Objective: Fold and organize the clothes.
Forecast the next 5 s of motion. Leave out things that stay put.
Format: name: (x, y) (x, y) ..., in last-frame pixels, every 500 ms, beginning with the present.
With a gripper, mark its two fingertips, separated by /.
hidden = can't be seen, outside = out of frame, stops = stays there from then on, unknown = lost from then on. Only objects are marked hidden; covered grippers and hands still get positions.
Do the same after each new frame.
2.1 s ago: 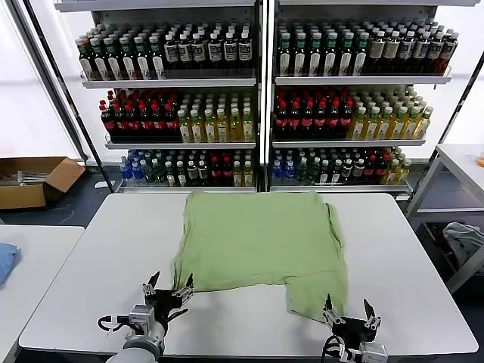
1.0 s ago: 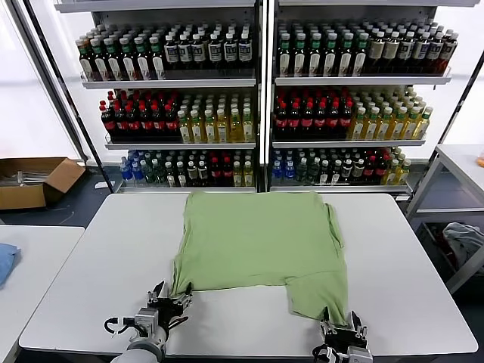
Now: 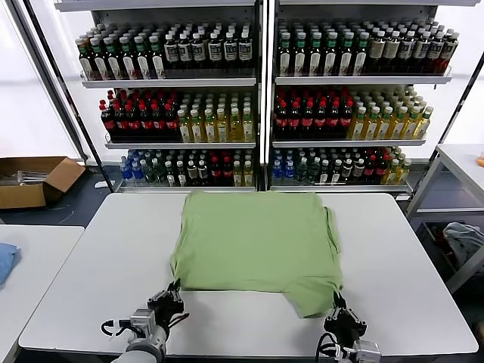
green polo shirt: (259, 245) (258, 237) (257, 228) (256, 223) (256, 223) (256, 223) (256, 223) (256, 225) (255, 228) (256, 247) (257, 269)
robot's left gripper: (176, 274)/(178, 274) (179, 242)/(181, 241) (191, 225)/(192, 225) (189, 222)/(195, 222) (175, 225)/(197, 224) (168, 233)/(195, 233) (167, 235)/(194, 236) (175, 243)/(187, 244) (174, 247)/(176, 247) (164, 269)/(166, 269) (160, 305)/(171, 306)
robot's right gripper: (337, 278)/(335, 278) (331, 236)/(328, 236) (319, 213)/(317, 213) (316, 209)/(305, 209) (333, 219)/(306, 216) (347, 236)/(319, 233) (347, 249)/(322, 246) (336, 253)/(327, 252) (337, 254)/(335, 254) (351, 289)/(348, 289) (367, 311)/(350, 308)

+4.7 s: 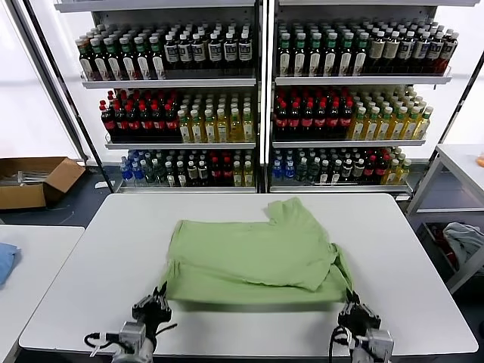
green polo shirt: (257, 259) (257, 276) (257, 276) (257, 276) (257, 276) (257, 276) (257, 276) (257, 276) (256, 275) (254, 275) (253, 280)
robot's left gripper: (162, 290)/(164, 290) (156, 299)/(175, 301) (150, 248)/(183, 252) (166, 224)/(194, 229) (168, 219)/(193, 223) (168, 225)/(192, 228) (172, 231)/(188, 234) (183, 239)/(185, 239) (181, 230)/(183, 230) (175, 219)/(176, 219) (177, 236)/(179, 236)
robot's right gripper: (354, 305)/(350, 305) (381, 296)/(355, 292) (358, 223)/(327, 225) (330, 193)/(305, 196) (315, 194)/(291, 195) (308, 204)/(286, 205) (305, 212)/(289, 213) (300, 216)/(297, 217) (302, 205)/(301, 205) (305, 200)/(304, 200) (322, 229)/(320, 229)

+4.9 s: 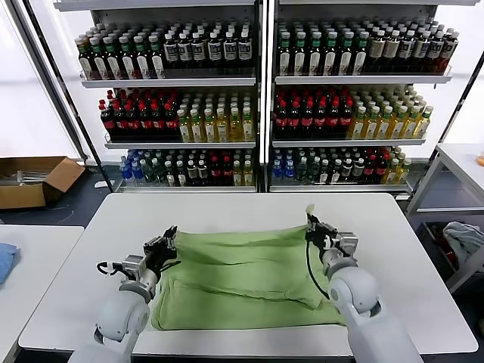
green polo shirt: (253, 278) (254, 286) (256, 290) (256, 293) (257, 295) (257, 295) (257, 295) (254, 294) (237, 292) (169, 284) (109, 274)
robot's left gripper: (175, 230)/(177, 230) (176, 250)/(178, 250) (179, 262)/(180, 262) (175, 268)/(177, 268) (171, 266)/(182, 269) (150, 267)/(180, 270) (151, 279)/(181, 278) (160, 287)/(179, 285) (159, 286)/(162, 286) (64, 262)/(66, 262) (48, 228)/(51, 228)
robot's right gripper: (317, 224)/(315, 224) (337, 249)/(335, 249) (340, 272)/(338, 272) (342, 282)/(340, 282) (350, 284)/(337, 284) (371, 260)/(338, 258) (371, 253)/(337, 252) (369, 252)/(335, 250) (367, 245)/(333, 244) (365, 240)/(330, 238) (374, 243)/(338, 240)

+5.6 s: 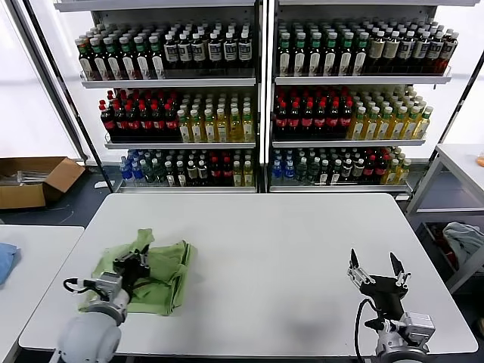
green polo shirt: (138, 277) (147, 278) (150, 278) (150, 278) (150, 278) (150, 278) (150, 278) (144, 277) (112, 272) (88, 258) (86, 248)
robot's left gripper: (149, 243)/(151, 243) (184, 257)/(187, 258) (200, 263)/(219, 267) (150, 232)/(180, 231) (98, 248)/(128, 246) (98, 262)/(127, 260) (106, 269)/(132, 267) (118, 271)/(127, 270) (86, 259)/(88, 259) (7, 223)/(10, 223) (112, 228)/(114, 228)
robot's right gripper: (391, 257)/(354, 252) (388, 262)/(351, 258) (384, 262)/(348, 258) (372, 258)/(337, 255) (362, 254)/(328, 252) (358, 257)/(324, 254) (357, 259)/(323, 257) (359, 256)/(325, 254) (354, 251)/(320, 250) (352, 251)/(318, 249) (364, 259)/(329, 256)

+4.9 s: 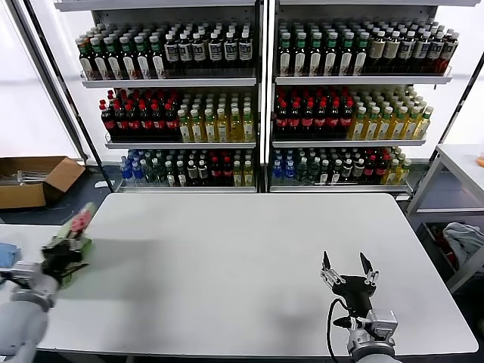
green polo shirt: (70, 246) (153, 258) (201, 265) (209, 265) (209, 265) (209, 265) (209, 265) (209, 265) (212, 265) (234, 265) (266, 263)
robot's left gripper: (84, 226)/(87, 227) (195, 247)/(197, 248) (240, 242)/(250, 244) (232, 236)/(259, 239) (158, 227)/(189, 227) (129, 232)/(162, 230) (127, 236)/(160, 235) (127, 239)/(160, 236) (129, 241)/(162, 238) (134, 242)/(167, 240) (140, 242)/(173, 239)
robot's right gripper: (361, 256)/(327, 254) (369, 265)/(334, 261) (359, 267)/(325, 264) (325, 267)/(295, 264) (283, 263)/(255, 260) (256, 268)/(236, 266) (261, 269)/(238, 266) (260, 271)/(240, 269) (254, 270)/(249, 270) (267, 264)/(265, 264) (312, 263)/(308, 263)

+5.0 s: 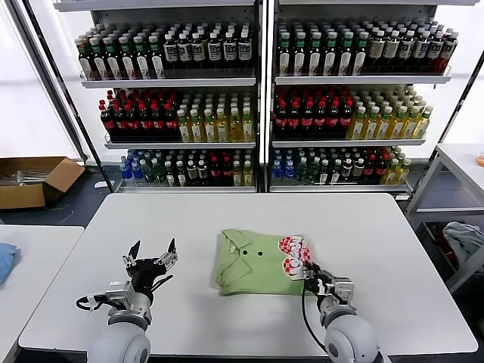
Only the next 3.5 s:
robot's left gripper: (140, 242)/(173, 239) (142, 246)/(174, 243) (140, 249)/(173, 247) (141, 251)/(174, 248) (136, 247)/(169, 243) (133, 241)/(166, 237) (130, 238)/(164, 234) (131, 237)/(166, 234)
robot's right gripper: (312, 263)/(308, 263) (311, 243)/(289, 244) (291, 250)/(262, 252) (286, 259)/(259, 259) (307, 241)/(277, 243) (355, 251)/(323, 252) (371, 252)/(337, 252) (375, 253)/(341, 252)

